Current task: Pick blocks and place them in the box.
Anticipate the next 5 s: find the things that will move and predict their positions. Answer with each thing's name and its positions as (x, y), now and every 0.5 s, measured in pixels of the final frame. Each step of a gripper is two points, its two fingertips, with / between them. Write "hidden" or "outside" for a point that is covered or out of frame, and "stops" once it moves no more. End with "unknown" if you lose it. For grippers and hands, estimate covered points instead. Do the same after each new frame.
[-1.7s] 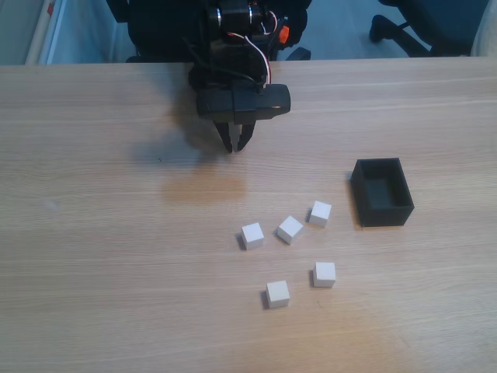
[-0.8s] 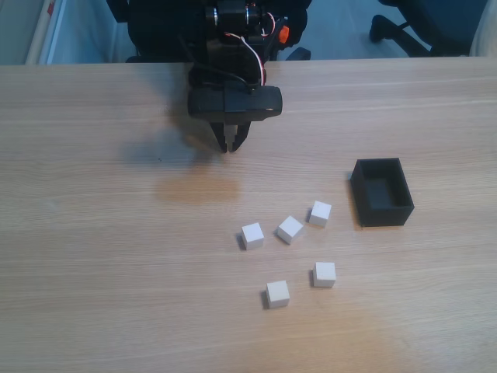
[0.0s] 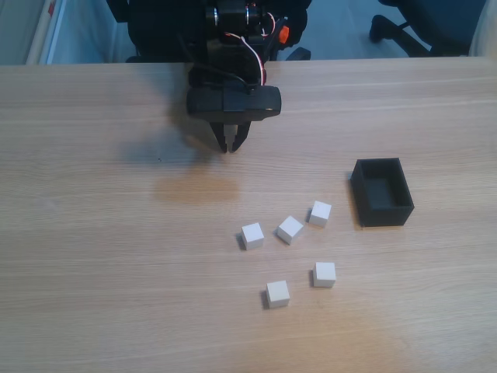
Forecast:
white cube: (252, 236) (252, 236) (252, 236) (252, 236) (252, 236) (252, 236) (250, 236) (243, 235) (321, 196) (382, 169) (374, 186)
gripper: (227, 150)/(227, 150) (235, 140)/(241, 140) (238, 159)/(271, 159) (233, 193)/(267, 194) (233, 222)/(271, 224) (235, 239)/(270, 241) (236, 247)/(260, 248) (237, 246)/(246, 246) (312, 204)/(322, 202) (380, 177)/(390, 173) (365, 174)/(388, 166)

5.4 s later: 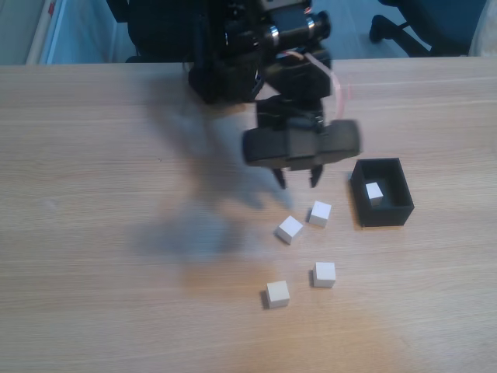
white cube: (320, 214) (320, 214) (320, 214) (320, 214) hidden hidden hidden (361, 183) (393, 179) (392, 202) (392, 202)
gripper: (288, 192)/(307, 191) (272, 190)/(300, 192) (303, 187)/(333, 188) (300, 201)/(335, 202) (303, 212)/(338, 213) (305, 219)/(333, 220) (308, 222)/(317, 222) (366, 181)/(376, 179) (391, 176)/(419, 168) (309, 186)/(315, 186) (275, 189)/(299, 195)

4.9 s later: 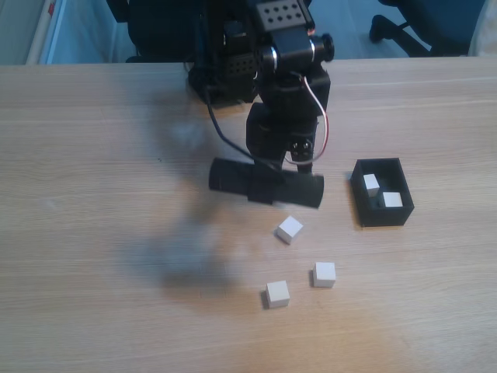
white cube: (371, 186) (371, 186) (371, 186) (371, 186) (371, 186) (371, 186) (372, 189) (374, 196) (376, 204) stops
white cube: (290, 230) (290, 230) hidden (287, 229) (291, 217) (332, 185) (376, 165) (376, 173) (376, 181) stops
gripper: (274, 187)/(295, 191) (281, 211)/(313, 219) (279, 228)/(311, 237) (276, 231)/(302, 240) (279, 231)/(288, 234) (329, 197)/(339, 197) (378, 166)/(390, 162) (355, 175)/(379, 171) (297, 204)/(323, 206) (313, 235)/(344, 237) (317, 257)/(351, 258)

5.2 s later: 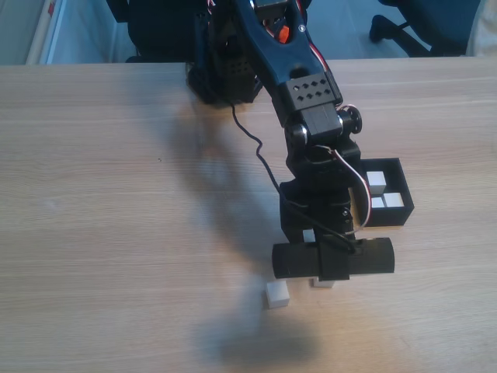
white cube: (325, 274) hidden hidden hidden (384, 195) (383, 192) (382, 189) stops
gripper: (311, 267)/(345, 266) (310, 279)/(344, 278) (307, 288)/(340, 288) (305, 290)/(317, 290) (363, 231)/(374, 228) (401, 182)/(415, 177) (350, 196)/(378, 192) (274, 241)/(312, 241) (259, 266)/(297, 266) (258, 290)/(297, 289) (255, 300)/(292, 300)

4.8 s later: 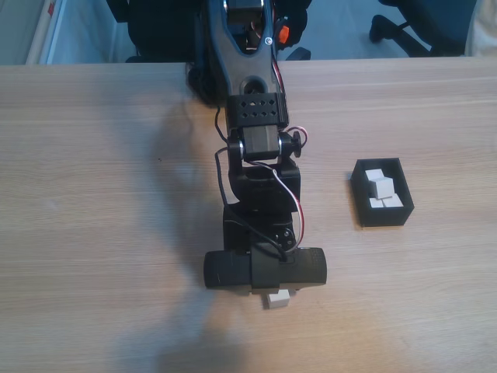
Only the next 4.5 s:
white cube: (278, 295) (278, 295) (278, 295) (282, 284) (324, 212) (369, 164) (377, 166) (374, 171) stops
gripper: (255, 297)/(292, 297) (259, 301)/(292, 301) (270, 304)/(291, 303) (270, 299)/(282, 299) (317, 219)/(329, 217) (365, 167)/(376, 163) (384, 157)/(396, 153) (373, 163)/(394, 157) (303, 148)/(303, 148) (235, 150)/(235, 150)

